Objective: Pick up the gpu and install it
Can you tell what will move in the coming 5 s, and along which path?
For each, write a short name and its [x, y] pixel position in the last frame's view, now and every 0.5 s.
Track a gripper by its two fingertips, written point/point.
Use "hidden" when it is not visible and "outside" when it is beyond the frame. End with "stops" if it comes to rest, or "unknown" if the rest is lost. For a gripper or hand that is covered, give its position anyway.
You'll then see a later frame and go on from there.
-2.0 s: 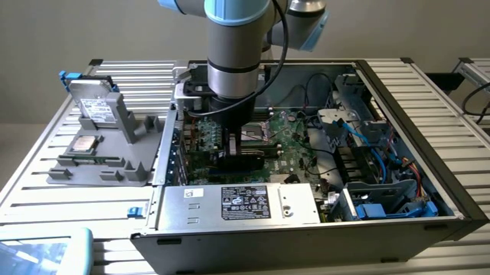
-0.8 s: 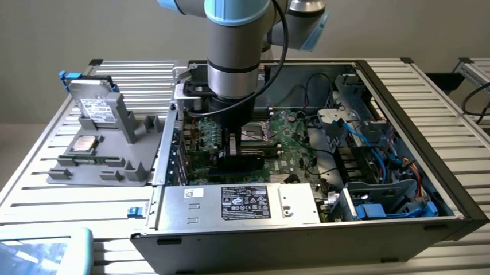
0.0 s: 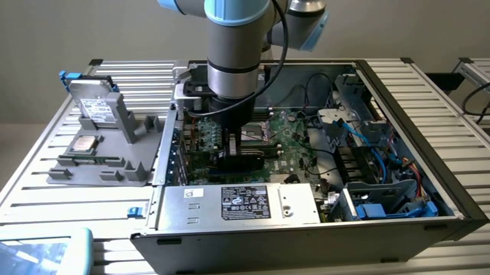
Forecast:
gripper: [227, 160]/[228, 167] [227, 161]/[228, 167] [227, 161]/[228, 167] [227, 160]/[227, 167] [226, 155]/[227, 168] [227, 148]/[228, 164] [227, 141]/[228, 157] [226, 133]/[227, 149] stops

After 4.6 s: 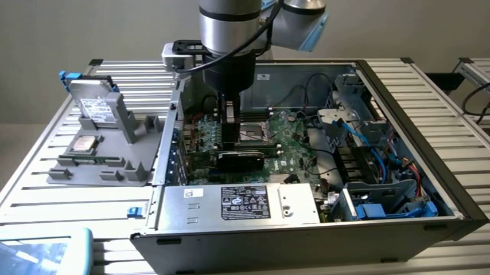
gripper: [226, 131]/[227, 148] [226, 133]/[227, 146] [227, 137]/[227, 143] [226, 140]/[227, 140] [223, 141]/[223, 141] [222, 144]/[222, 144] [220, 146]/[220, 146] [220, 148]/[220, 148] [219, 148]/[219, 149] stops

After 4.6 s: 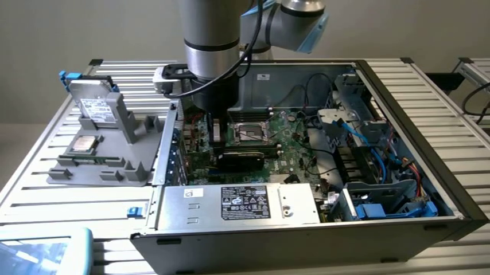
gripper: [218, 151]/[218, 151] [218, 152]/[218, 152] [219, 147]/[219, 148] [228, 147]/[228, 147] [236, 147]/[236, 148] [236, 150]/[236, 150] [236, 151]/[236, 151] [236, 152]/[236, 152] [236, 147]/[236, 147] [236, 139]/[236, 139] [236, 137]/[236, 137]

